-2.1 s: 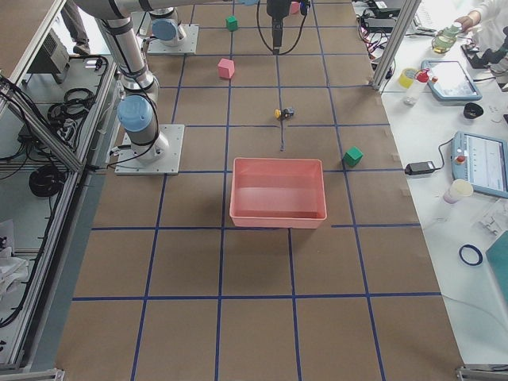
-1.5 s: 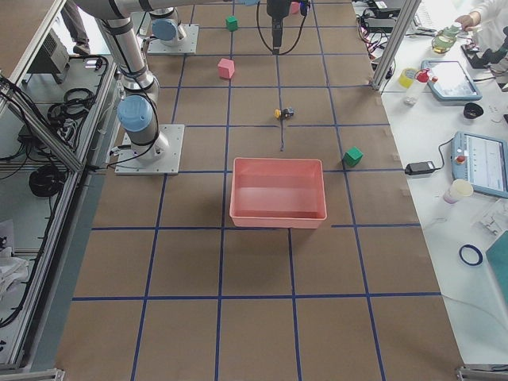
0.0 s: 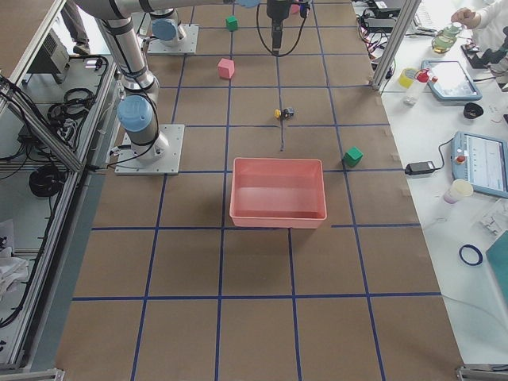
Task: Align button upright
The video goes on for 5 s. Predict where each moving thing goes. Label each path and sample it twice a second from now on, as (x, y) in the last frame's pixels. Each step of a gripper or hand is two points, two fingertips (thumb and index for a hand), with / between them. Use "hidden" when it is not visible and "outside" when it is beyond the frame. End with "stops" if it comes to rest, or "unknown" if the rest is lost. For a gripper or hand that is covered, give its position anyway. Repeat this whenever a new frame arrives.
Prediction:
yellow and black push button: (284, 113) (284, 113) (284, 113) (284, 113) (284, 113) (284, 113) (284, 113) (285, 112) (287, 110) (288, 107) (296, 114)
robot's right gripper: (275, 40)/(275, 55) (275, 41)/(275, 57) (286, 56)/(287, 72) (294, 82)/(296, 97) (292, 95)/(295, 110) (288, 100)/(292, 114) (289, 104)/(292, 116) (286, 105)/(290, 117) (287, 109)/(288, 115) (292, 105)/(293, 111) (305, 108)/(305, 115)

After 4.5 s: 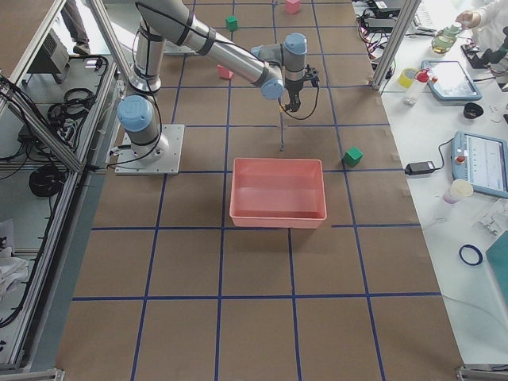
yellow and black push button: (288, 107) (296, 115) (303, 123) (297, 142) (291, 161) (285, 179) (281, 190) (280, 191) (279, 193) stops
robot's right gripper: (292, 105)/(294, 111) (305, 108)/(305, 115) (307, 124)/(308, 132) (303, 144)/(305, 152) (302, 159)/(303, 168) (289, 177)/(290, 186) (286, 186)/(287, 195) (283, 189)/(283, 198) (283, 189)/(283, 198) (285, 179)/(286, 193) (293, 134)/(297, 154)

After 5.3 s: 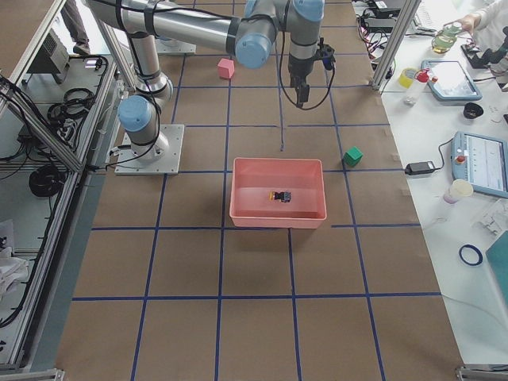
person's hand: (463, 29)/(453, 25) (463, 29)/(453, 25) (463, 29)/(453, 25) (463, 29)/(454, 25) (463, 29)/(454, 25) (464, 30)/(455, 25) (465, 31)/(457, 26) (466, 32)/(459, 28) (469, 33)/(462, 30) (471, 35)/(466, 32) (475, 38)/(469, 36)
robot's right gripper: (294, 89)/(299, 107) (283, 47)/(288, 63) stops

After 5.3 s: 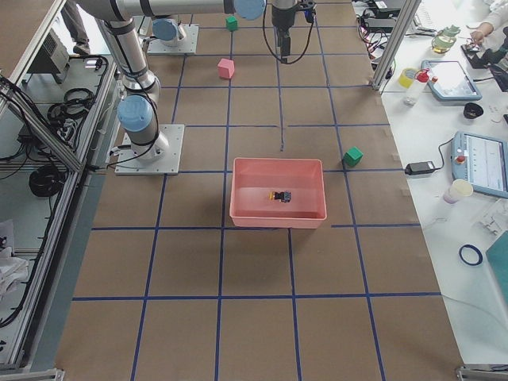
person's hand: (477, 41)/(471, 40) (479, 45)/(471, 43) (480, 48)/(471, 45) (478, 51)/(469, 48) outside outside (479, 48)/(471, 45) (474, 39)/(468, 37) (469, 29)/(465, 27) stops
robot's right gripper: (281, 47)/(284, 62) (280, 47)/(284, 63) (281, 47)/(284, 63) (281, 47)/(284, 62) (281, 47)/(284, 62) (281, 47)/(284, 62) (281, 47)/(284, 62) (281, 47)/(284, 62) (281, 47)/(284, 63) (288, 62)/(289, 79) (295, 107)/(298, 127)

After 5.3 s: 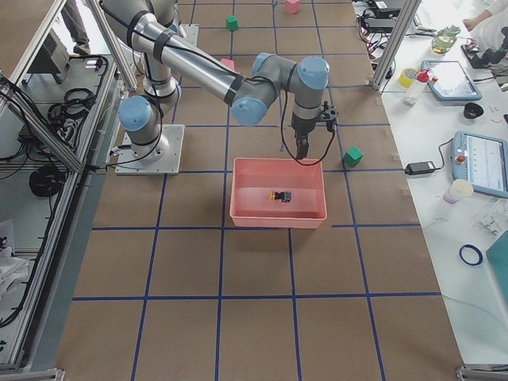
robot's right gripper: (298, 137)/(299, 158) (290, 163)/(290, 182) (289, 170)/(289, 190) (289, 172)/(289, 192) (290, 174)/(290, 194) (290, 176)/(290, 195) (289, 178)/(289, 197) (289, 180)/(289, 199) (287, 181)/(286, 200) (283, 181)/(282, 201) (280, 183)/(279, 203)

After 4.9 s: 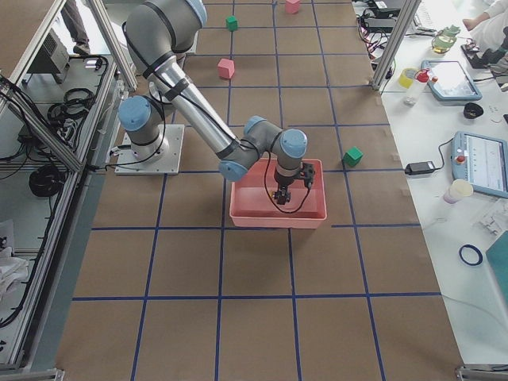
yellow and black push button: (280, 196) (280, 196) (280, 196) (280, 196) (280, 196) (280, 194) (281, 189) (283, 179) (290, 142) (297, 105) (302, 84)
robot's right gripper: (280, 183)/(279, 202) (277, 183)/(275, 203) (274, 185)/(272, 205) (275, 185)/(273, 204) (280, 187)/(278, 206) (280, 189)/(278, 206) (280, 194)/(280, 203) (282, 183)/(282, 192) (297, 153)/(299, 162) (304, 111)/(307, 119) (298, 76)/(299, 83)

